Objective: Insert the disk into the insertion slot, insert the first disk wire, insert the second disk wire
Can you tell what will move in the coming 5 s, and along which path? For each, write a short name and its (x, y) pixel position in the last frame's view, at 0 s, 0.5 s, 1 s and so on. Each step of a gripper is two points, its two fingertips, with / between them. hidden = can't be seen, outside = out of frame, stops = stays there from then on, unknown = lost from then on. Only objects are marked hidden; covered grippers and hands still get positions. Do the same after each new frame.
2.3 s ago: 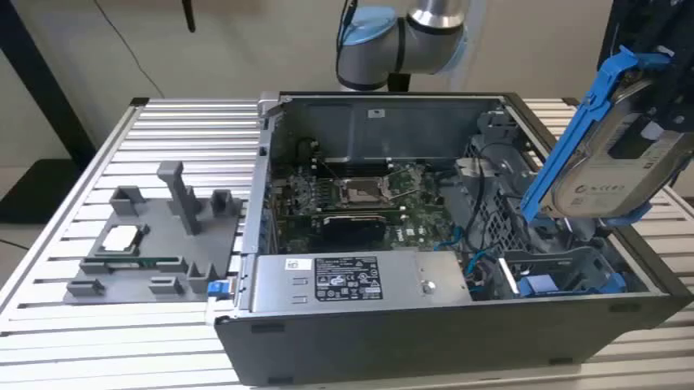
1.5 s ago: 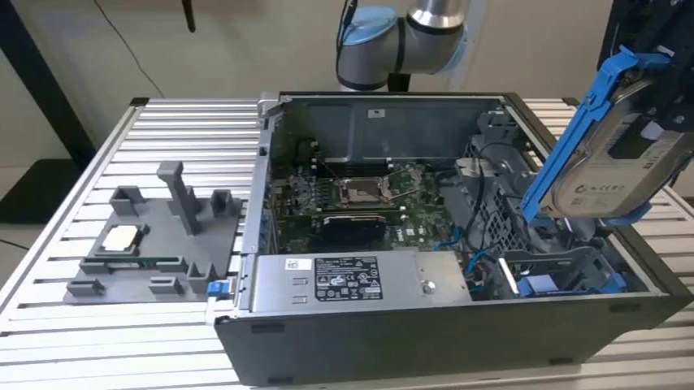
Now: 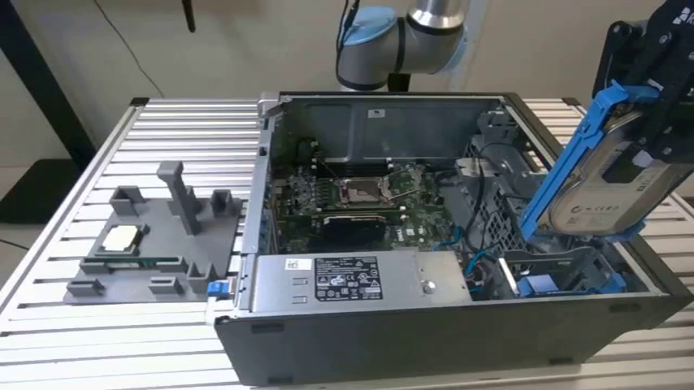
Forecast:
hard disk in blue caddy: (604, 168) (599, 179) (594, 188) (589, 197) (586, 203) (583, 208) (580, 213) (577, 219) (573, 228) (567, 240) (562, 251)
gripper: (599, 157)/(615, 174) (596, 167)/(612, 185) (593, 177)/(609, 195) (588, 185)/(603, 203) (584, 192)/(598, 210) (579, 199)/(593, 217) (578, 202)/(591, 220) (576, 203)/(589, 221) (574, 206)/(587, 224) (573, 211)/(585, 229) (569, 218)/(581, 236)

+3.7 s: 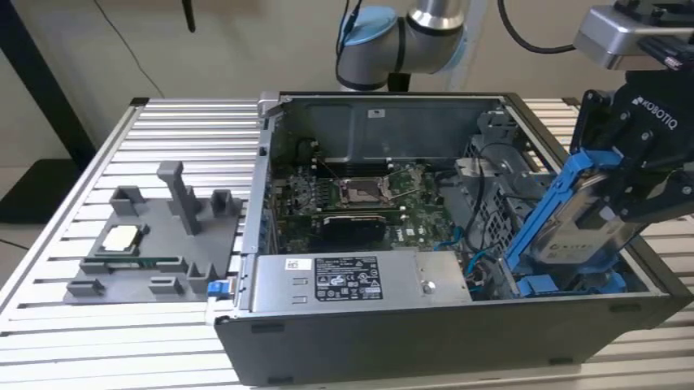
hard disk in blue caddy: (576, 221) (570, 233) (565, 244) (560, 256) (554, 267) (551, 276) (547, 284) stops
gripper: (575, 204)/(588, 222) (574, 208)/(587, 226) (571, 214)/(583, 232) (567, 220)/(579, 237) (567, 219)/(579, 238) (568, 210)/(584, 234) (559, 198)/(573, 222) (560, 195)/(574, 218) (553, 196)/(567, 219) (552, 199)/(565, 220) (556, 207)/(560, 214)

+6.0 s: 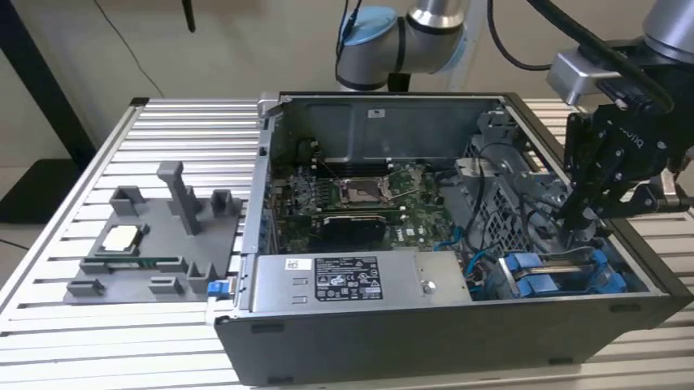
gripper: (568, 216)/(573, 223) (576, 221)/(580, 227) (576, 226)/(580, 233) (575, 227)/(580, 234) (575, 228)/(580, 235) (573, 233)/(578, 240) (573, 238)/(577, 245) (573, 241)/(577, 248) stops

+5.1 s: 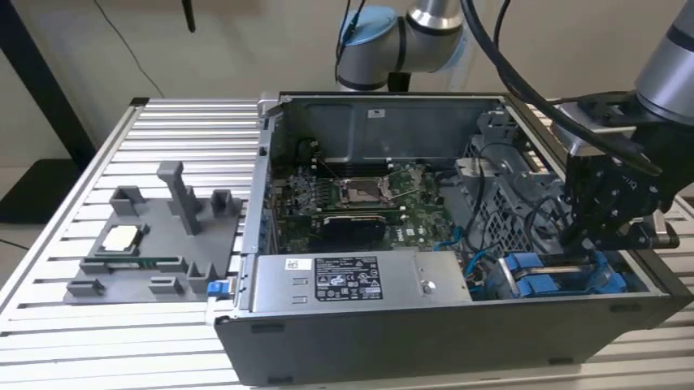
thin black disk wire: (544, 225) (544, 225) (548, 225) (555, 224) (558, 223) (561, 222) (562, 221) stops
gripper: (570, 246)/(575, 252) (569, 248)/(573, 255) (567, 245)/(574, 255) (576, 232)/(584, 244) (578, 225)/(587, 238) (582, 219)/(591, 232) (593, 216)/(601, 228) (601, 213)/(610, 225) (606, 215)/(615, 227) (605, 219)/(614, 231) (601, 221)/(610, 234)

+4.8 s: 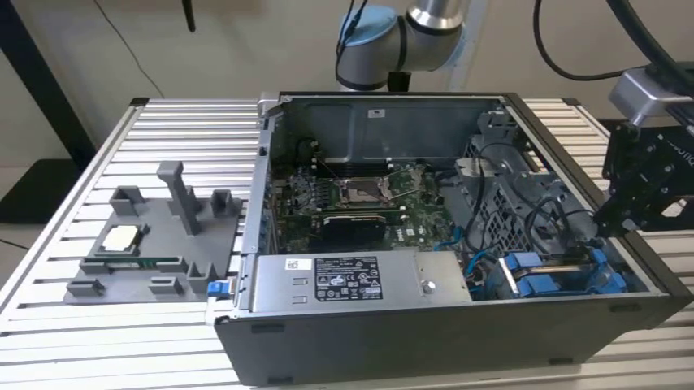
gripper: (603, 220)/(612, 233) (600, 223)/(607, 234) (600, 224)/(604, 229) (601, 218)/(601, 218) (605, 216)/(605, 217) (602, 213)/(611, 229) (600, 216)/(612, 237) (600, 222)/(611, 242) (599, 225)/(606, 238) (594, 217)/(600, 230) (590, 205)/(594, 219)

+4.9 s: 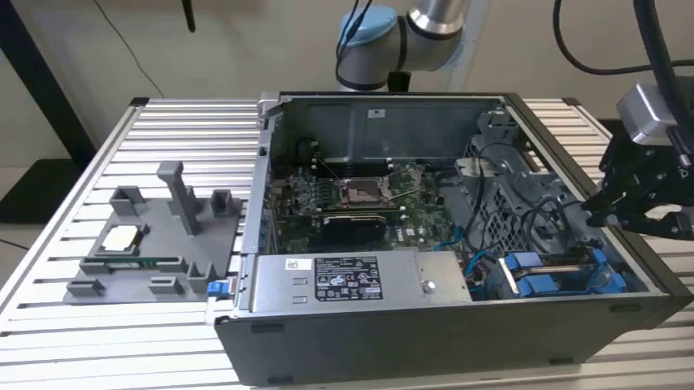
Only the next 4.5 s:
gripper: (591, 208)/(595, 221) (590, 198)/(594, 212) (599, 196)/(603, 211) (605, 198)/(609, 213) (608, 202)/(612, 217) (611, 210)/(613, 217) (613, 216)/(615, 222) stops

